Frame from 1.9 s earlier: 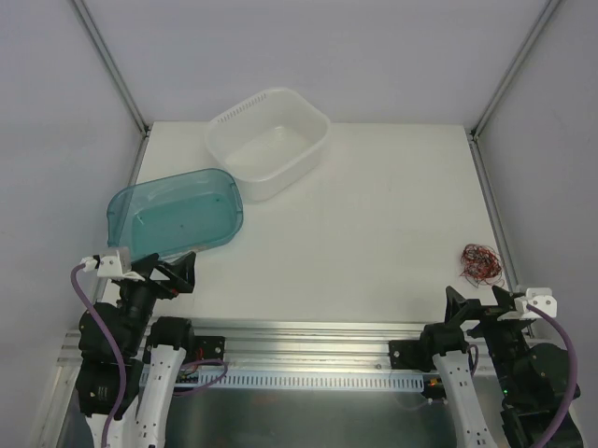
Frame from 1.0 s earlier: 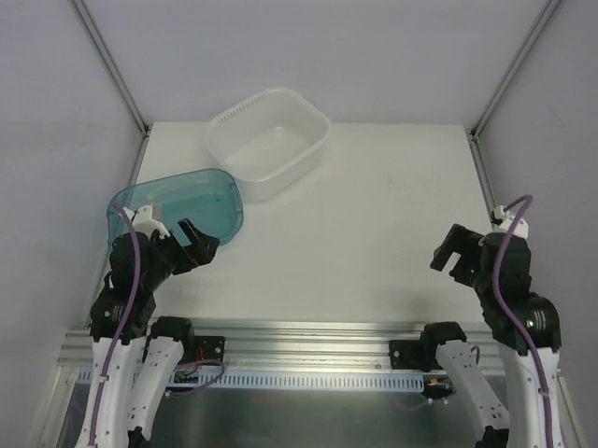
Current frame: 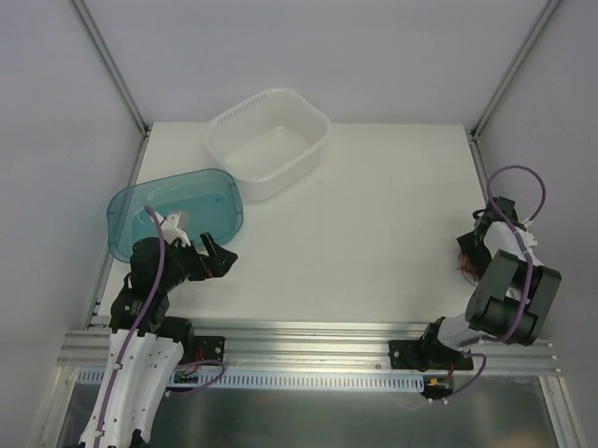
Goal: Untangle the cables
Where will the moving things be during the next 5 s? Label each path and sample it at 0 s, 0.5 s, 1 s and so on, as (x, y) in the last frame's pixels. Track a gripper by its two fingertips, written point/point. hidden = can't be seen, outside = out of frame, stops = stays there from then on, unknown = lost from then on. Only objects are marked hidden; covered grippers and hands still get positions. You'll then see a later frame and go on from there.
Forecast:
tangled red and black cable bundle: (478, 265) (421, 228) (352, 254) (321, 275) (321, 275) (321, 275) (318, 275) (342, 262) (343, 263) (332, 272) (329, 273)
thin red cable: (478, 265) (421, 228) (351, 254) (320, 275) (320, 275) (320, 275) (316, 273) (316, 253) (309, 259) (303, 272) (302, 273)
thin black cable: (478, 265) (421, 228) (352, 254) (321, 275) (321, 275) (321, 275) (318, 275) (342, 262) (343, 263) (332, 272) (329, 273)
robot's left gripper: (209, 256)/(236, 254) (211, 255)/(237, 253) (228, 262)/(251, 261) (261, 278)/(286, 277) (301, 245)/(318, 248) (314, 261)/(316, 261) (306, 261)/(306, 262) (283, 242)/(284, 242) (266, 264)/(266, 264) (274, 269)/(275, 269) (276, 272)/(277, 272)
robot's right gripper: (466, 254)/(481, 279) (438, 241)/(439, 242) (337, 266)/(339, 265) (325, 274)/(349, 257) (342, 271)/(370, 267) (325, 272)/(352, 271) (329, 276)/(338, 277) (376, 258)/(376, 258) (393, 261)/(405, 264) (336, 263)/(359, 259) (289, 274)/(306, 269)

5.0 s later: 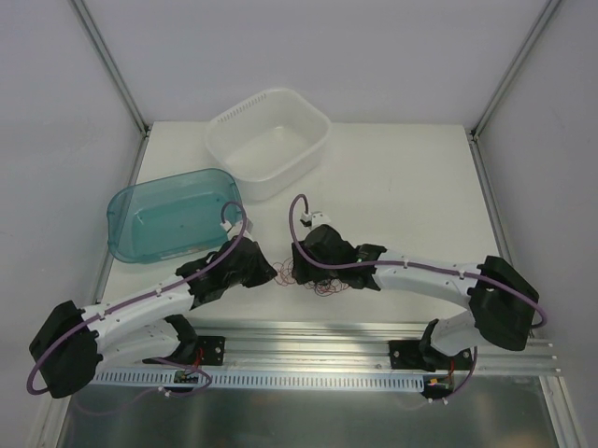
tangled red and black cable bundle: (329, 273) (328, 273) (330, 272) (338, 272) (347, 271) (377, 255) (407, 239) (422, 228) (383, 280) stops
thin red cable: (302, 273) (301, 273) (305, 271) (312, 266) (297, 259) (270, 259) (243, 259) (251, 255) (271, 242) (271, 166) (266, 160)
thin black cable: (329, 273) (328, 273) (330, 272) (337, 272) (347, 271) (377, 255) (406, 239) (420, 228) (381, 279) stops
robot's left gripper: (275, 272)/(276, 272) (277, 271)/(277, 271) (271, 270)/(273, 270) (274, 255)/(275, 255) (282, 231)/(283, 231) (269, 225)/(270, 225) (192, 194)/(193, 194) (214, 209)/(215, 209) (243, 203)/(244, 203) (238, 119)/(239, 119) (225, 55)/(226, 54)
robot's right gripper: (293, 273)/(310, 268) (281, 280)/(290, 276) (300, 269)/(300, 269) (346, 246)/(346, 246) (355, 251)/(378, 251) (348, 276)/(355, 277) (425, 237)/(425, 237) (439, 230)/(439, 230) (383, 274)/(398, 277) (361, 265)/(393, 265) (369, 267)/(400, 265)

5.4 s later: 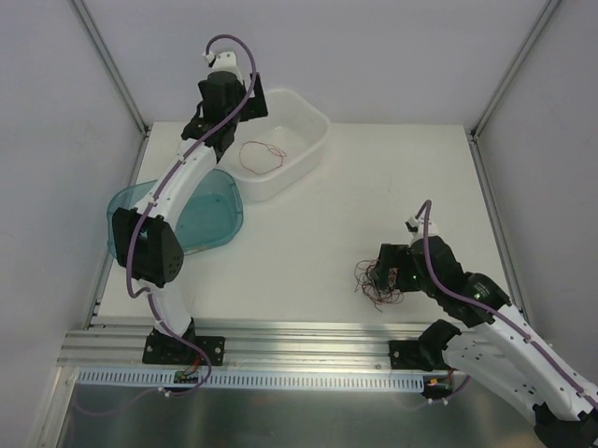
tangled red and black cable bundle: (381, 281) (381, 281) (369, 279) (348, 279) (339, 279) (339, 279) (338, 279) (365, 264) (403, 236) (405, 247) (376, 267)
thin black cable: (378, 280) (378, 280) (366, 278) (345, 278) (336, 278) (336, 278) (334, 278) (321, 259) (305, 238) (289, 245) (301, 276)
robot's left gripper: (228, 103)/(261, 98) (250, 182)/(281, 184) (277, 264)/(304, 268) (285, 268)/(313, 273) (315, 263)/(343, 271) (309, 255)/(327, 259) (318, 268)/(319, 268) (274, 237)/(275, 237) (229, 223)/(229, 223) (204, 233)/(204, 233) (240, 268)/(256, 269)
robot's right gripper: (372, 273)/(404, 272) (384, 271)/(417, 275) (379, 281)/(398, 285) (332, 267)/(354, 267) (374, 265)/(400, 268) (357, 271)/(381, 273) (339, 275)/(357, 277) (375, 269)/(375, 269) (431, 239)/(431, 239) (440, 242)/(440, 242) (381, 269)/(396, 272)

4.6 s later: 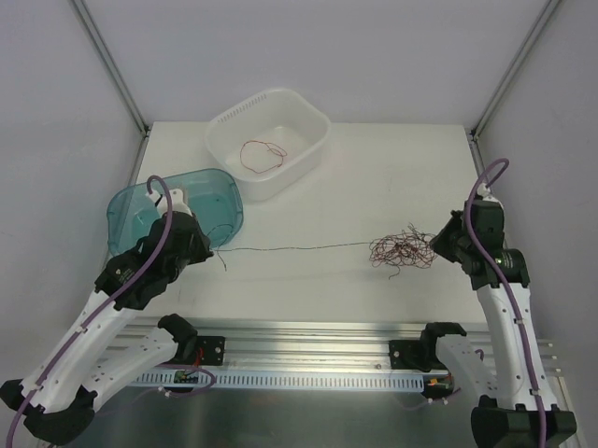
tangled red and black cable bundle: (405, 250) (366, 272) (366, 275) (366, 276) (363, 277) (351, 271) (348, 246) (338, 254) (328, 263) (323, 266) (321, 262)
thin black cable: (285, 247) (307, 286) (313, 287) (315, 288) (318, 286) (314, 270) (280, 242) (278, 253) (278, 265) stops
robot's left gripper: (208, 239)/(209, 239) (244, 269)/(267, 272) (314, 263)/(334, 279) (339, 287)/(345, 296) (345, 288)/(345, 289) (326, 253)/(327, 253) (261, 230)/(262, 230) (259, 241)/(260, 241) (298, 262)/(299, 262) (299, 259)/(300, 260) (296, 257)/(297, 257)
robot's right gripper: (433, 242)/(433, 242) (376, 269)/(399, 272) (373, 261)/(402, 264) (373, 274)/(401, 282) (366, 274)/(388, 285) (381, 279)/(381, 279) (429, 247)/(429, 247) (423, 225)/(433, 230) (354, 249)/(377, 246) (312, 267)/(330, 264) (316, 269)/(317, 269)

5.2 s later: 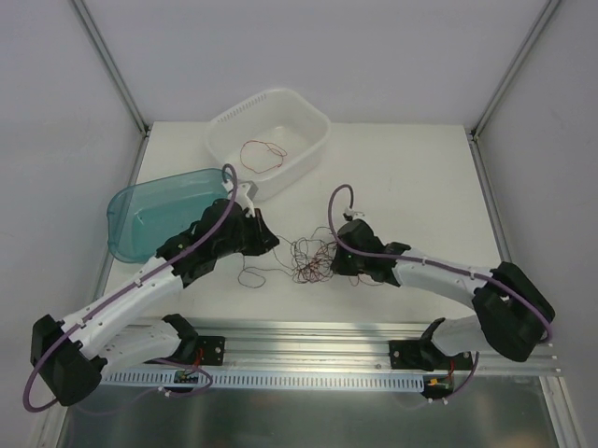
tangled red and black cable bundle: (320, 259) (345, 261) (369, 265) (383, 267) (383, 267) (383, 267) (384, 267) (385, 267) (390, 263) (400, 256) (399, 260)
thin black cable: (274, 262) (271, 267) (270, 274) (278, 282) (290, 287) (290, 288) (290, 288) (289, 289) (287, 291) (281, 286) (260, 273)
robot's left gripper: (278, 240)/(278, 240) (225, 227)/(225, 227) (227, 235)/(228, 235) (240, 262)/(265, 262) (315, 277)/(333, 289) (334, 288)/(343, 295) (340, 295)/(341, 296) (339, 296)/(340, 297) (347, 308)/(347, 308) (313, 266)/(313, 266) (282, 255)/(283, 256)
robot's right gripper: (332, 266)/(332, 266) (428, 238)/(428, 238) (418, 239)/(418, 239) (378, 260)/(406, 263) (377, 251)/(409, 257) (383, 254)/(416, 262) (378, 259)/(409, 268) (364, 265)/(390, 276) (377, 268)/(377, 268) (391, 257)/(391, 257) (386, 262)/(389, 263)

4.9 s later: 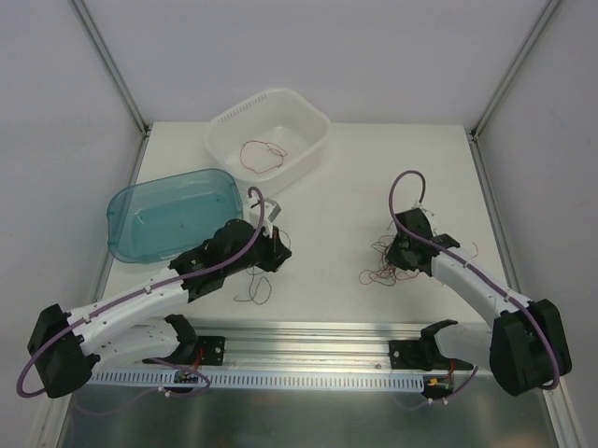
thin black cable: (263, 273) (254, 275) (254, 274) (254, 274) (255, 274) (275, 270) (251, 222) (221, 181) (213, 171) (184, 199) (192, 222)
robot's left gripper: (290, 251)/(291, 251) (269, 260)/(276, 260) (239, 266)/(271, 258) (228, 286)/(257, 270) (237, 285)/(248, 278) (256, 273)/(257, 272) (234, 203)/(234, 202) (192, 156)/(193, 155) (183, 142)/(184, 142) (164, 169)/(165, 169) (162, 207)/(195, 191)
robot's right gripper: (389, 260)/(390, 260) (374, 260)/(395, 265) (367, 258)/(399, 263) (361, 264)/(392, 266) (357, 268)/(387, 269) (357, 267)/(386, 268) (362, 272)/(391, 272) (365, 276)/(395, 277) (366, 276)/(396, 277) (366, 276)/(396, 278) (372, 276)/(404, 278)

